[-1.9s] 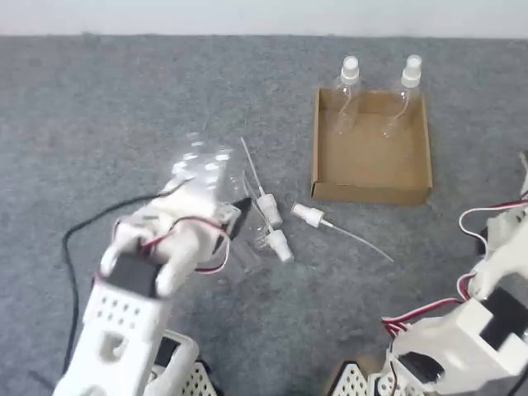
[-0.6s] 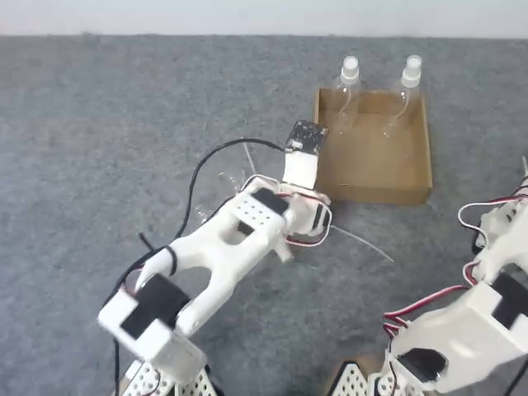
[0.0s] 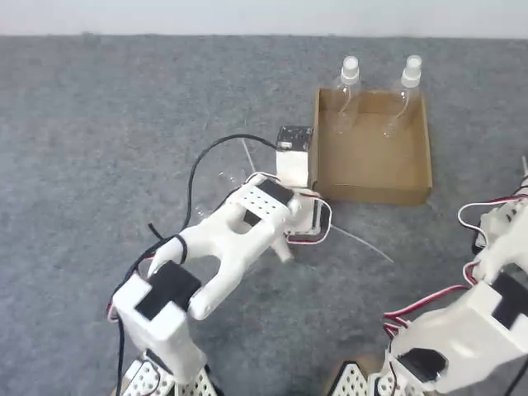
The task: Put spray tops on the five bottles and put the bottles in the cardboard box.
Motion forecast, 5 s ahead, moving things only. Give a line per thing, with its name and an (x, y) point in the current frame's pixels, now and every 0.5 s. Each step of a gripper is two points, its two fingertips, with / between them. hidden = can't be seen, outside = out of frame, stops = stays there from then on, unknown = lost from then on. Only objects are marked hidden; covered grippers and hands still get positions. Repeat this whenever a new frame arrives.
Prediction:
white spray top with tube: (322, 222) (322, 219) (323, 216) (323, 214) (310, 210) (301, 207) (299, 206) (299, 213) (297, 217) (293, 221) (289, 224)
left gripper: (294, 217)/(315, 219) (295, 215)/(315, 217) (297, 212)/(315, 215) (299, 210)/(314, 212) (286, 204)/(303, 206) (278, 197)/(295, 197) (279, 198)/(296, 194) (281, 199)/(298, 194) (282, 201)/(299, 198) (282, 204)/(300, 202) (282, 206)/(299, 207)

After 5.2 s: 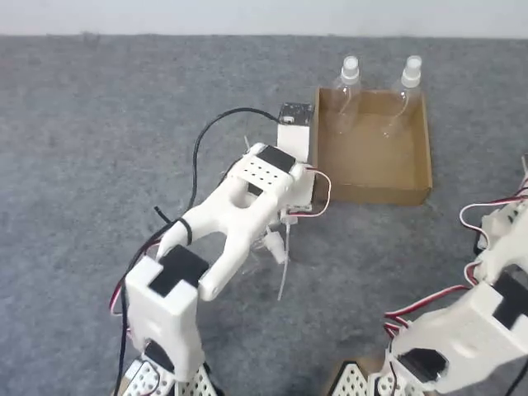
white spray top with tube: (288, 225) (295, 226) (291, 227) (284, 231) hidden hidden hidden (120, 233) (141, 224) (155, 214) (160, 212)
left gripper: (281, 207)/(299, 208) (285, 203)/(304, 205) (283, 208)/(300, 212) (283, 214)/(297, 219) (246, 199)/(260, 203) (189, 188)/(203, 192) (111, 210)/(125, 214) (123, 212)/(136, 217) (145, 201)/(158, 207) (156, 194)/(170, 199) (161, 192)/(175, 197)

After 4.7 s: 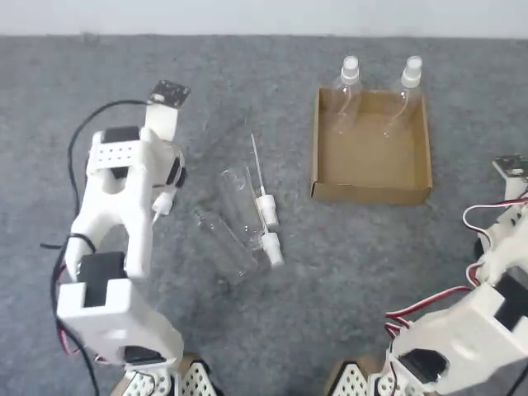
white spray top with tube: (160, 210) (159, 213) (159, 215) (141, 191) hidden hidden hidden hidden hidden hidden (155, 99)
left gripper: (161, 191)/(174, 196) (162, 192)/(175, 198) (163, 195)/(176, 201) (141, 170)/(155, 175) (173, 202)/(187, 205) (174, 214)/(189, 217) (174, 213)/(189, 216) (174, 212)/(189, 215) (160, 150)/(180, 150) (130, 92)/(155, 87) (129, 65)/(156, 58)
right gripper: (480, 239)/(511, 250) (480, 239)/(511, 250) (480, 239)/(511, 250) (480, 239)/(511, 250) (481, 228)/(512, 238) (471, 238)/(502, 247) (467, 225)/(499, 233) (464, 212)/(496, 219) (381, 183)/(416, 184) (285, 206)/(319, 192) (225, 215)/(259, 192)

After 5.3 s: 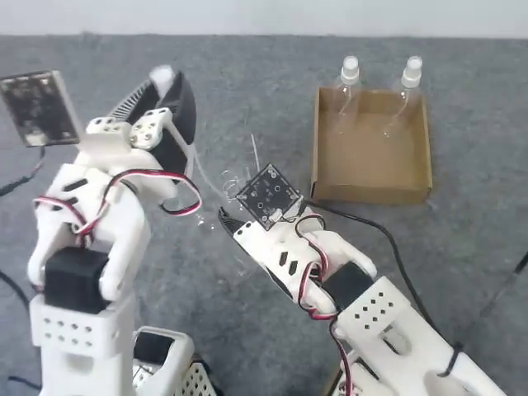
white spray top with tube: (175, 110) (183, 99) (214, 133) (224, 151) (232, 161) (239, 167) (244, 167) (263, 143) (245, 110) (248, 119) (246, 118)
clear plastic bottle: (250, 213) (252, 218) (253, 219) (255, 207) (257, 205) (259, 204) (262, 204) (280, 182) (263, 154) (266, 163) (265, 162)
left gripper: (153, 77)/(180, 70) (163, 65)/(191, 59) (197, 105)/(222, 100) (209, 127)/(232, 125) (204, 137)/(231, 134) (171, 117)/(201, 117) (166, 122)/(195, 122) (171, 157)/(197, 157) (212, 194)/(248, 205) (210, 193)/(248, 205) (209, 192)/(256, 208)
right gripper: (220, 206)/(256, 185) (224, 213)/(258, 190) (224, 215)/(259, 191) (225, 207)/(252, 180) (229, 205)/(253, 172) (231, 194)/(261, 174) (234, 192)/(264, 172) (248, 167)/(282, 151) (235, 143)/(271, 129) (239, 153)/(275, 138) (239, 153)/(275, 137)

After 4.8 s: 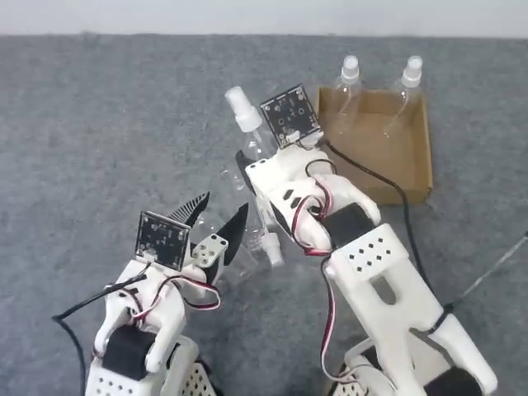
white spray top with tube: (247, 116) (246, 121) (238, 144) (313, 117) hidden hidden hidden hidden (341, 81) (344, 79) (346, 77)
clear plastic bottle: (265, 159) (265, 167) (255, 187) hidden hidden hidden hidden hidden hidden hidden hidden
clear plastic bottle: (345, 108) (345, 108) (345, 108) (345, 108) (345, 108) (345, 108) hidden hidden hidden hidden (344, 97)
white spray top with tube: (350, 74) (350, 74) (350, 74) (350, 74) (350, 74) (349, 74) (347, 72) (344, 68) (342, 66) (342, 64) (341, 61)
left gripper: (209, 191)/(248, 203) (209, 192)/(268, 215) (210, 192)/(271, 214) (210, 192)/(271, 213) (188, 186)/(216, 195) (173, 181)/(179, 181) stops
right gripper: (239, 150)/(275, 134) (238, 158)/(275, 142) (219, 171)/(261, 154) (282, 129)/(325, 120) (327, 115)/(364, 111) (337, 121)/(371, 117) (335, 120)/(368, 115) (333, 114)/(366, 109) (333, 110)/(366, 104) (334, 108)/(367, 103) (335, 105)/(368, 101)

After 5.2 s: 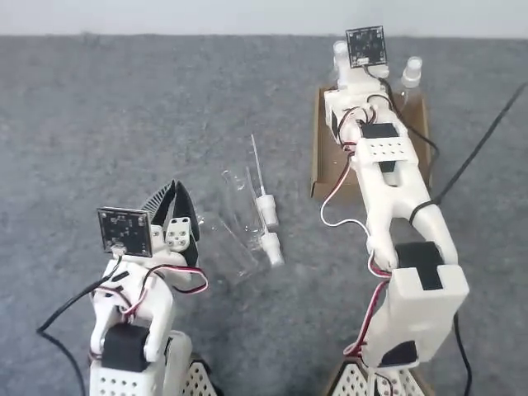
clear plastic bottle: (343, 97) (342, 93) (340, 92) (340, 91) (339, 91) (341, 94) (349, 109) hidden hidden hidden (352, 115)
white spray top with tube: (341, 60) (340, 56) (327, 54) (325, 54) (320, 56) (313, 62) (304, 77) (300, 82) (300, 82) (300, 82) hidden
right gripper: (335, 104)/(368, 100) (337, 92)/(370, 93) (337, 84)/(370, 89) (336, 86)/(371, 90) (336, 89)/(374, 93) (336, 94)/(381, 96) (335, 102)/(386, 98) (332, 94)/(387, 88) (330, 75)/(386, 71) (327, 56)/(385, 53) (273, 100)/(323, 82)

